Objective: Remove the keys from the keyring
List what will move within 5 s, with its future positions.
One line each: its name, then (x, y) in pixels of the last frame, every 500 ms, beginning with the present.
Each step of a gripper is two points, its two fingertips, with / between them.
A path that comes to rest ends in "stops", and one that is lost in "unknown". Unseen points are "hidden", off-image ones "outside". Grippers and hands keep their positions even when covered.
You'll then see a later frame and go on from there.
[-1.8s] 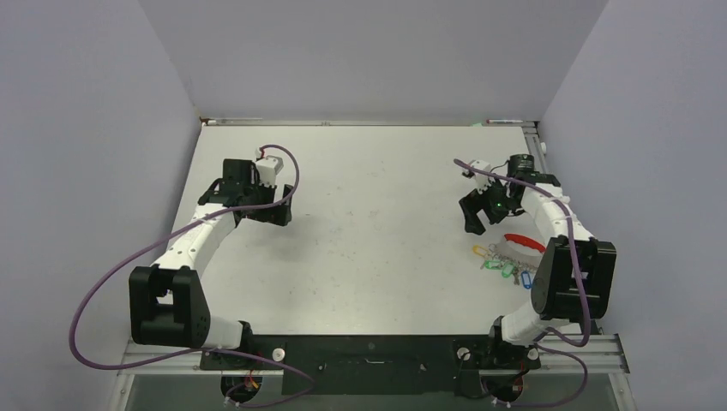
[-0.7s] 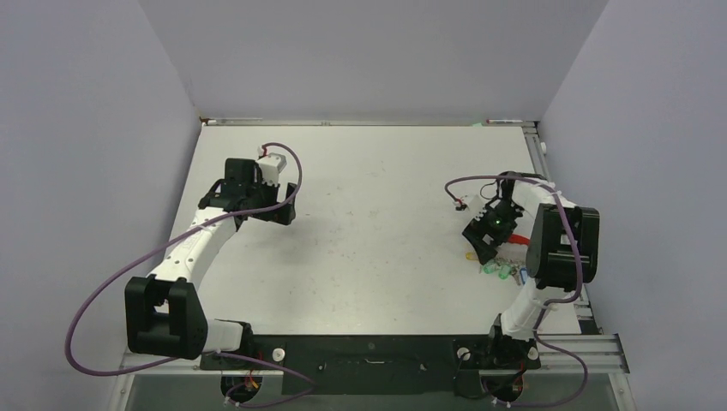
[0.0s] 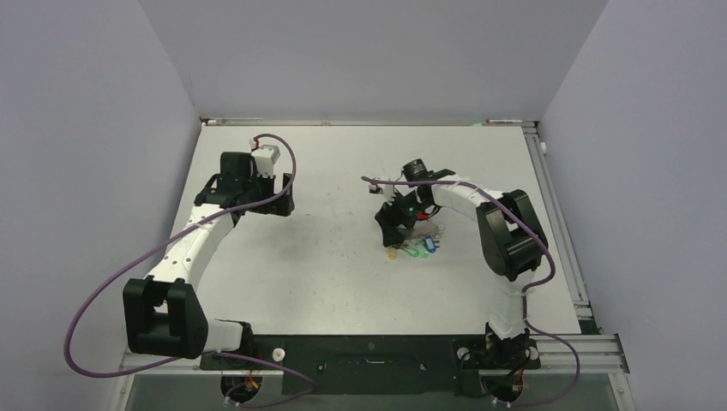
red-handled keyring with tagged keys: (416, 235) (402, 234) (392, 233) (390, 232) (387, 233) (386, 231) (380, 230) (375, 228) (373, 228) (371, 225) (365, 212)
robot's left gripper: (263, 201)/(292, 206) (287, 209)/(309, 205) (338, 223)/(352, 219) (363, 232)/(370, 229) (364, 232)/(364, 232) (364, 227)/(364, 227) (357, 226)/(357, 226) (355, 219)/(355, 219) (354, 220)/(354, 220) (353, 217)/(353, 217) (334, 200)/(345, 206)
robot's right gripper: (385, 245)/(393, 226) (368, 239)/(377, 224) (414, 229)/(426, 220) (411, 238)/(418, 233) (408, 239)/(415, 234) (405, 240)/(415, 231) (402, 223)/(407, 207) (379, 224)/(381, 210) (376, 219)/(378, 208) (372, 217)/(373, 211) (372, 206)/(373, 200)

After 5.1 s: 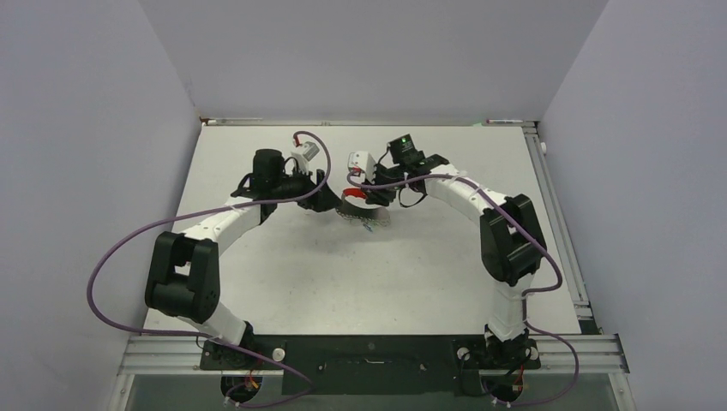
red-handled keyring with tagged keys: (363, 208) (351, 212) (347, 216) (348, 216) (350, 224) (349, 223) (351, 216) (342, 214) (335, 222) stops
robot's left gripper: (329, 197)/(341, 202) (339, 197)/(340, 198) (336, 200)/(336, 200) (337, 198)/(337, 198) (342, 206)/(342, 206) (318, 188)/(329, 201) (289, 198)/(302, 209) (302, 210)/(309, 234) (314, 237)/(314, 249) (306, 241)/(306, 241) (304, 231)/(304, 231)
robot's right gripper: (367, 200)/(368, 193) (356, 201)/(356, 193) (355, 199)/(360, 170) (356, 216)/(355, 199) (351, 228)/(350, 223) (348, 225)/(348, 225) (351, 220)/(351, 219) (340, 219)/(340, 219) (332, 228)/(332, 227) stops

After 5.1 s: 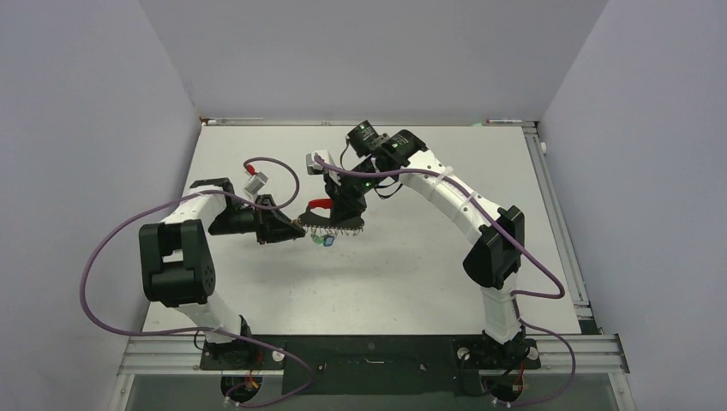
red-handled keyring with tagged keys: (331, 220) (332, 220) (332, 220) (330, 221) (327, 221) (336, 221) (341, 215) (343, 215) (339, 206) (339, 221) (343, 230)
robot's left gripper: (304, 232)/(304, 232) (312, 228)/(312, 228) (312, 230)/(312, 230) (315, 234)/(314, 230) (305, 232)/(301, 222) (295, 230)/(290, 220) (297, 257)/(295, 256) (255, 220)/(281, 222) (273, 206)/(293, 231) (312, 219)/(318, 241) (319, 242)/(321, 251)
robot's right gripper: (331, 222)/(331, 221) (332, 222)/(332, 221) (331, 221)/(331, 220) (329, 223)/(329, 222) (330, 227)/(330, 226) (343, 222)/(343, 221) (345, 221)/(345, 220) (348, 220)/(348, 219) (345, 209)/(345, 208) (343, 229)/(342, 228) (348, 236)/(347, 235)

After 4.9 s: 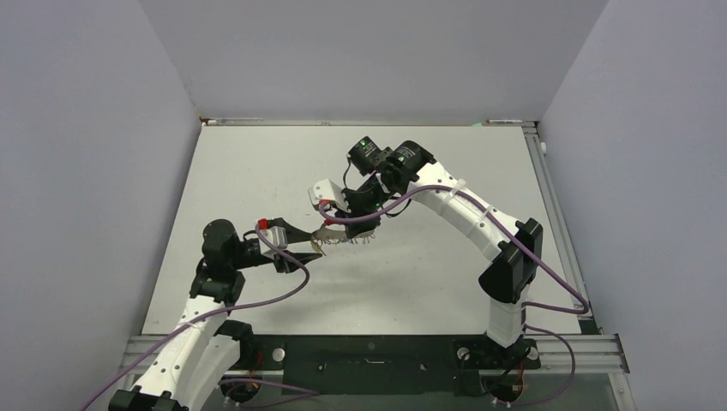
red-handled keyring with tagged keys: (343, 229) (340, 238) (343, 238) (354, 239) (342, 249) (293, 269) (336, 257) (335, 256) (304, 271) (317, 272) (329, 272)
robot's left gripper: (319, 239)/(321, 251) (320, 247)/(322, 256) (320, 251)/(320, 251) (313, 249)/(313, 249) (313, 246)/(313, 246) (317, 253)/(317, 253) (317, 246)/(317, 246) (319, 250)/(319, 250) (323, 257)/(323, 257) (327, 260)/(327, 260) (328, 267)/(328, 267)
robot's right gripper: (347, 235)/(347, 235) (347, 241)/(347, 240) (350, 239)/(349, 238) (359, 240)/(359, 240) (359, 245)/(359, 243) (360, 260)/(359, 247) (354, 242)/(360, 217) (350, 244)/(353, 227) (341, 253)/(342, 244) (336, 258)/(337, 252) (341, 268)/(342, 256)

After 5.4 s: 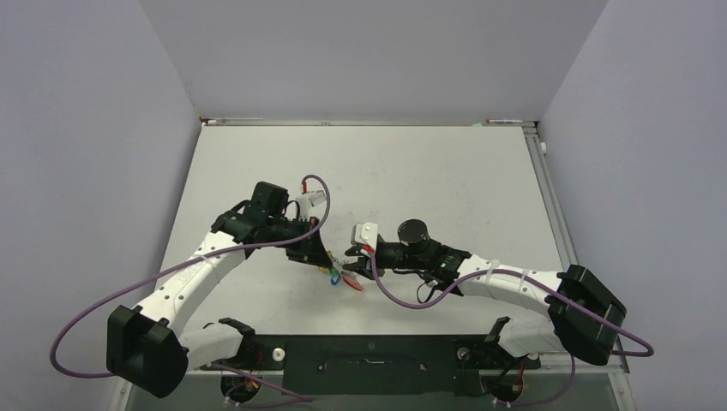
robot's left gripper: (331, 264)/(331, 264) (337, 265)/(337, 265) (339, 263)/(339, 263) (337, 250)/(337, 250) (338, 244)/(338, 244) (337, 246)/(337, 246) (338, 247)/(338, 247) (340, 247)/(340, 247) stops
robot's right gripper: (344, 263)/(346, 254) (341, 268)/(343, 255) (346, 259)/(350, 248) (339, 278)/(350, 256) (322, 282)/(339, 255) (318, 274)/(333, 250) (341, 249)/(353, 233) (339, 248)/(348, 232) (338, 246)/(343, 234) (341, 245)/(341, 244) (341, 247)/(344, 241)

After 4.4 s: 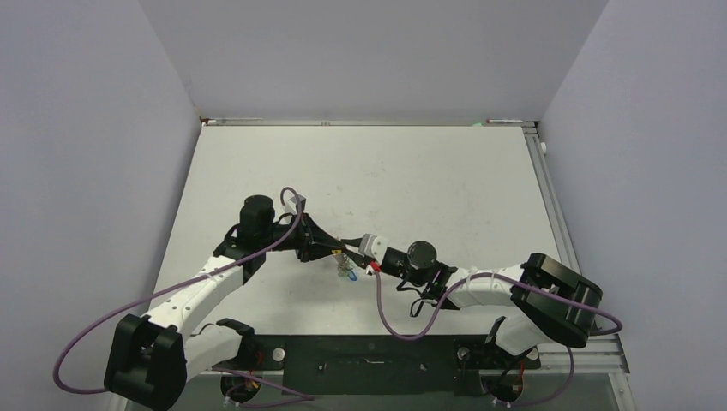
robot's right gripper: (340, 244)/(341, 240) (341, 248)/(342, 243) (342, 246)/(345, 239) (340, 246)/(342, 242) (340, 243)/(341, 243) (346, 238)/(347, 238) (350, 243)/(350, 243) (360, 240)/(360, 240) (350, 257)/(354, 235) (345, 259)/(349, 240) (340, 250)/(343, 235)

